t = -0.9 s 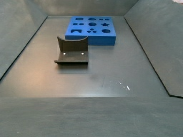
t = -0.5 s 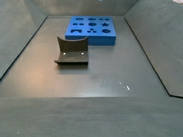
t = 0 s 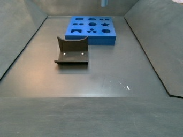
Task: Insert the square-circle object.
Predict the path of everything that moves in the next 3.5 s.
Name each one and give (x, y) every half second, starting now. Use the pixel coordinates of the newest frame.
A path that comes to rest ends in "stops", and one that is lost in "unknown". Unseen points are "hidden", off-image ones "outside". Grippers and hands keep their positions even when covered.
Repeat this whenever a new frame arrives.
light blue square-circle peg: (104, 1) (105, 2) (106, 4) (106, 5) (104, 7) (104, 9) (105, 11) (106, 12)

